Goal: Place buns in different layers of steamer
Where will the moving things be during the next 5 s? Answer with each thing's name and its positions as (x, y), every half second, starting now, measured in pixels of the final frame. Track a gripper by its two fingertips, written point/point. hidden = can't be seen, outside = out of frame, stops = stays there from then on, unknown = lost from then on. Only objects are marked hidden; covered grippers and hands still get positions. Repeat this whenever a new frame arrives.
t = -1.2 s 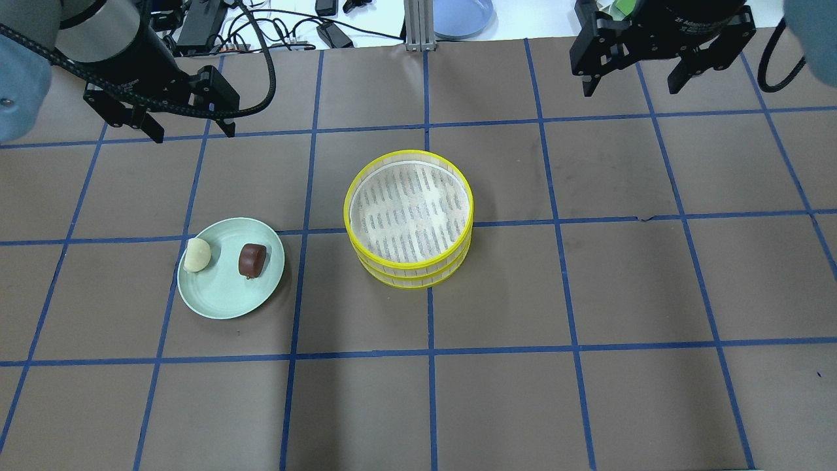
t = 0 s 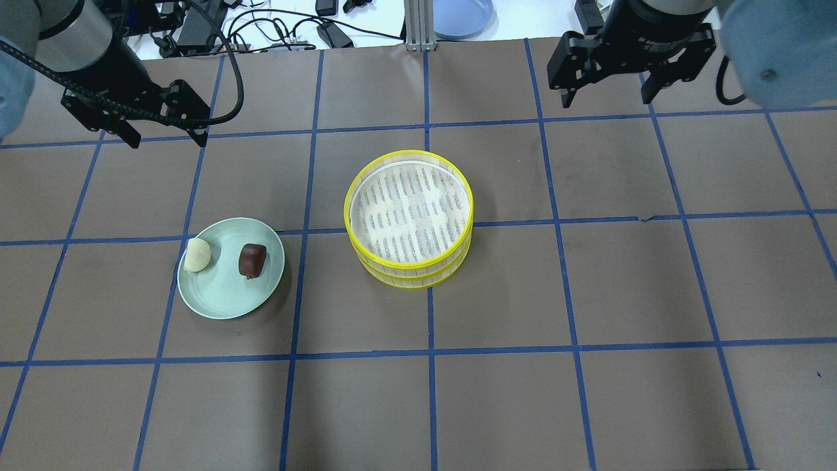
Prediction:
white bun: (197, 255) (197, 255) (197, 255) (197, 255) (193, 247) (186, 228) (265, 212) (343, 199) (390, 207) (394, 214) (392, 217)
yellow-rimmed steamer layer: (409, 215) (409, 215) (410, 214) (414, 210) (454, 199) (542, 177) (585, 179) (624, 182) (624, 183) (624, 183) (582, 180)
robot's left gripper: (142, 144)/(204, 142) (146, 174)/(199, 173) (161, 205)/(210, 204) (178, 240)/(222, 239) (190, 251)/(208, 250) (187, 218)/(191, 218) (259, 187)/(262, 186) (341, 189)/(344, 187) (385, 202)/(387, 200) (383, 205)/(399, 193) (321, 182)/(364, 160)
robot's right gripper: (566, 102)/(640, 99) (476, 167)/(535, 165) (460, 209)/(500, 208) (476, 213)/(481, 213) (504, 189)/(509, 189) (619, 163)/(625, 163) (698, 162)/(704, 161) (704, 165)/(711, 164) (704, 165)/(711, 164) (703, 166)/(710, 165) (682, 163)/(688, 162)

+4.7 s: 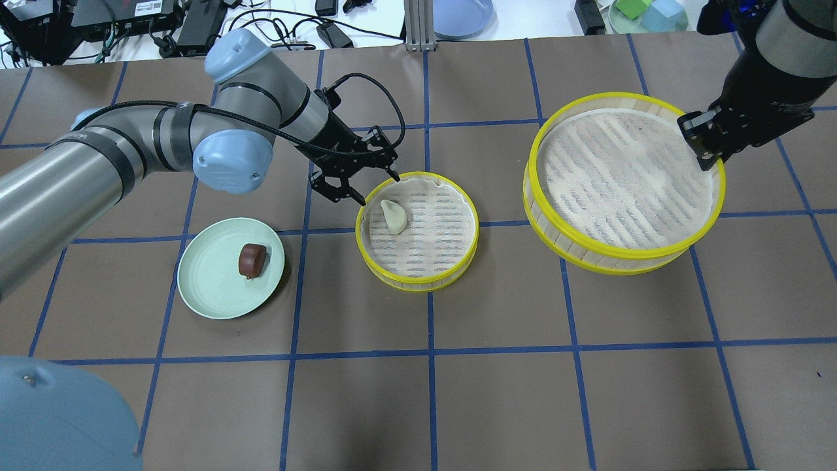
brown bun: (252, 260) (252, 260) (252, 260) (252, 260) (250, 255) (244, 243) (228, 212) (241, 178) (305, 164) (379, 169) (392, 188)
yellow-rimmed steamer layer: (624, 183) (556, 178) (476, 196) (416, 213) stops
robot's left gripper: (369, 200)/(395, 182) (278, 175)/(325, 160) (207, 202)/(255, 199) (214, 253)/(258, 253) (227, 266)/(265, 266) (238, 260)/(251, 259) (222, 221)/(228, 221) (223, 181)/(227, 180) (304, 168)/(308, 166) (379, 171)/(382, 169) (410, 187)/(419, 180)
robot's right gripper: (703, 165)/(710, 164) (638, 165)/(643, 164) (495, 194)/(500, 194) (478, 205)/(482, 205) (480, 210)/(485, 210) (478, 215)/(482, 214) (475, 217)/(480, 217) (475, 215)/(479, 215) (469, 194)/(504, 194) (523, 129)/(594, 139) (561, 128)/(641, 139)

